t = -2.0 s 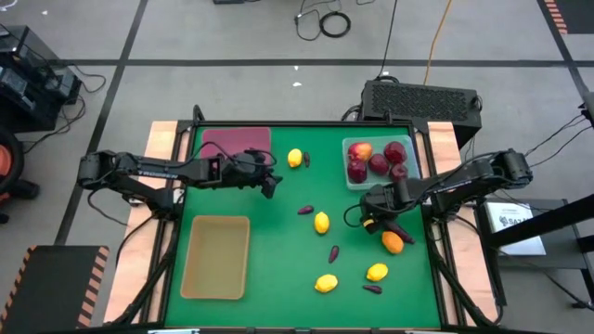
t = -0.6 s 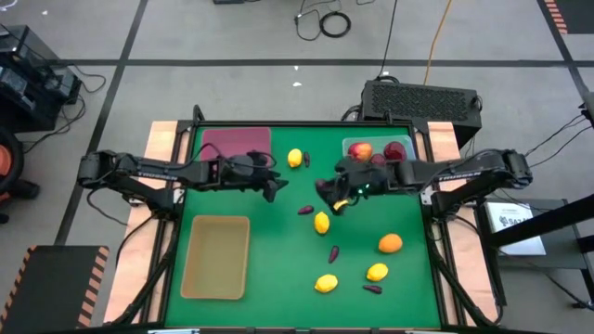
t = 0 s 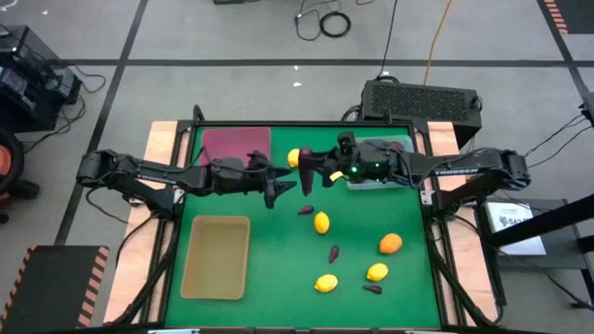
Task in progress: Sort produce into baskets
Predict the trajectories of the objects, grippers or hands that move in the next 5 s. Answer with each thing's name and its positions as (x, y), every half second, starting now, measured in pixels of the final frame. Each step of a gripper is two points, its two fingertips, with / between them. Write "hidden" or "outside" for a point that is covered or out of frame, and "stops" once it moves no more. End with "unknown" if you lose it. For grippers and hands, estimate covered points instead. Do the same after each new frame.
large purple eggplant: (305, 172) (293, 170) (280, 160) (267, 150) (218, 138) (215, 148) (217, 153) (218, 155) (220, 156) hidden (220, 156)
robot's left gripper: (292, 172)/(297, 183) (294, 169)/(298, 181) (295, 173)/(297, 180) (277, 159)/(280, 165) (211, 146)/(219, 149) (212, 152)/(219, 155) (213, 153)/(220, 156) (212, 150)/(222, 156) (218, 150)/(231, 157) (276, 159)/(280, 172) (301, 197)/(298, 213)
robot's right gripper: (303, 159)/(307, 155) (292, 156)/(296, 154) (292, 158)/(296, 154) (295, 158)/(300, 151) (301, 160)/(307, 152) (301, 160)/(307, 152) (302, 165)/(309, 157) (302, 166)/(308, 158) (302, 167)/(309, 159) (311, 183)/(320, 174) (310, 185)/(319, 176)

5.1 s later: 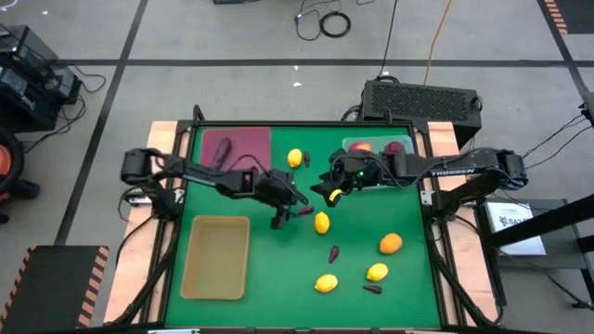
small purple eggplant: (305, 210) (305, 210) (305, 210) (305, 210) hidden hidden (239, 165) stops
robot's left gripper: (304, 201)/(301, 217) (305, 204)/(306, 219) (305, 204)/(306, 217) (304, 207)/(305, 213) (290, 186)/(291, 190) (245, 149)/(248, 153) (232, 153)/(235, 156) (233, 154)/(239, 160) (234, 154)/(243, 163) (265, 153)/(271, 163) (269, 152)/(275, 164)
robot's right gripper: (310, 188)/(319, 178) (311, 198)/(318, 187) (311, 198)/(318, 187) (311, 198)/(318, 187) (310, 193)/(318, 182) (307, 185)/(315, 174) (307, 185)/(315, 175) (307, 182)/(315, 172) (310, 192)/(319, 182) (330, 229)/(343, 224) (328, 250)/(343, 248)

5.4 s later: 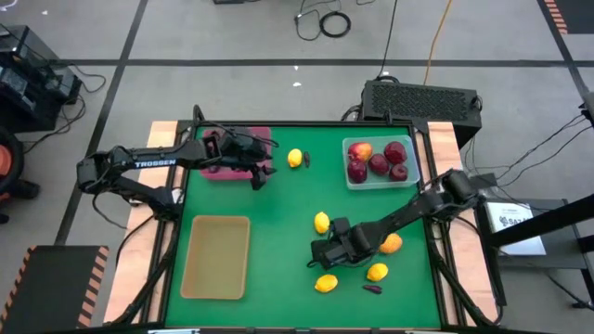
small purple eggplant: hidden hidden hidden (271, 161) (261, 163) (254, 158) (255, 147) stops
robot's left gripper: (272, 159)/(276, 171) (271, 164)/(274, 177) (270, 164)/(275, 176) (235, 160)/(243, 170) (223, 153)/(233, 162) (221, 150)/(231, 158) (221, 149)/(231, 158) (224, 146)/(234, 156) stops
robot's right gripper: (326, 250)/(339, 248) (330, 252)/(339, 250) (323, 214)/(328, 212) (277, 159)/(280, 156) (258, 154)/(261, 153) (248, 155)/(252, 151) (256, 147)/(263, 140) (308, 157)/(317, 149) (306, 159)/(316, 152) (303, 166)/(314, 159) (305, 166)/(312, 161)

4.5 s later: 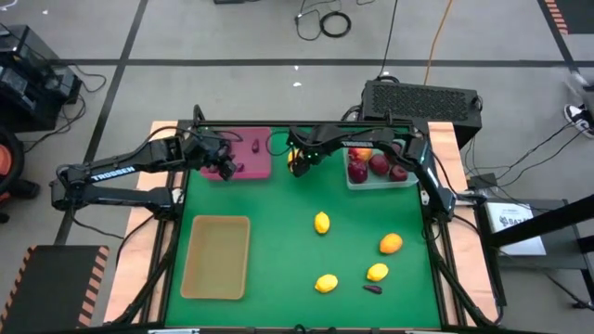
robot's right gripper: (303, 166)/(314, 159) (305, 166)/(312, 161) (309, 153)/(310, 152) (284, 151)/(284, 151) (306, 151)/(310, 147) (308, 160)/(317, 152) (308, 166)/(316, 158) (310, 164)/(313, 161) (308, 158)/(308, 158) (272, 160)/(272, 160) (256, 153)/(259, 151)

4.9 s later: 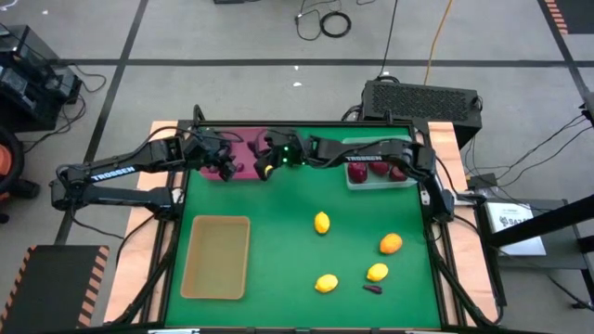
yellow lemon: (377, 272) (377, 272) (377, 272) (377, 272) (377, 272) (377, 272) (376, 267) (374, 261) stops
robot's left gripper: (226, 148)/(236, 158) (226, 148)/(236, 157) (228, 147)/(238, 156) (253, 161)/(259, 172) (281, 181)/(282, 194) (280, 184)/(285, 194) (279, 192)/(285, 201) (279, 192)/(284, 202) (273, 196)/(279, 207) (272, 197)/(277, 208) (260, 187)/(265, 198)
robot's right gripper: (256, 154)/(258, 153) (258, 158)/(263, 154) (290, 212)/(294, 207) (338, 253)/(343, 246) (367, 295)/(375, 287) (375, 305)/(388, 290) (376, 304)/(386, 290) (371, 298)/(381, 283) (370, 296)/(381, 283) (373, 292)/(377, 286) (334, 272)/(336, 269)

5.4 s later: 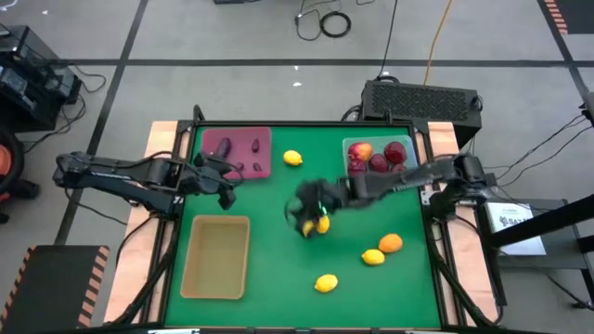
small dark eggplant: hidden (265, 158) (246, 148) (248, 155) (248, 155) (248, 155) hidden (248, 155) stops
yellow lemon: (292, 158) hidden (292, 158) (292, 158) (292, 158) (292, 158) (292, 158) (292, 158) (292, 158) (291, 163) (295, 179)
robot's left gripper: (233, 171)/(241, 183) (226, 169)/(234, 182) (231, 171)/(237, 185) (233, 176)/(239, 189) (243, 176)/(250, 189) (274, 178)/(281, 190) (288, 150)/(293, 161) (297, 155)/(299, 167) (291, 151)/(291, 163) (289, 156)/(291, 169) (296, 179)/(296, 192)
robot's right gripper: (297, 218)/(299, 215) (265, 161)/(267, 160) (245, 150)/(248, 149) (246, 144)/(251, 141) (276, 153)/(282, 148) (319, 175)/(323, 165) (341, 191)/(346, 179) (355, 210)/(363, 200) (351, 233)/(359, 225) stops

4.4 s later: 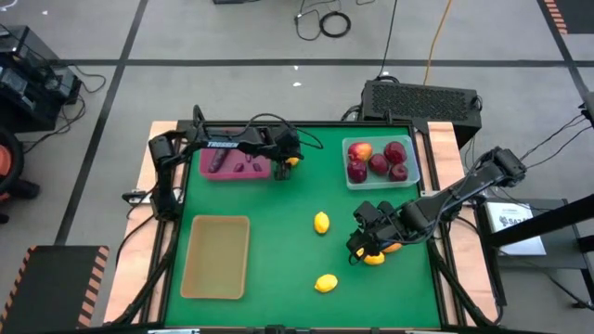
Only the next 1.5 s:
yellow lemon: (291, 160) (294, 175) (298, 191) (302, 204)
robot's left gripper: (289, 155)/(290, 167) (295, 174)/(295, 187) (301, 196)/(300, 209) (301, 201)/(300, 214)

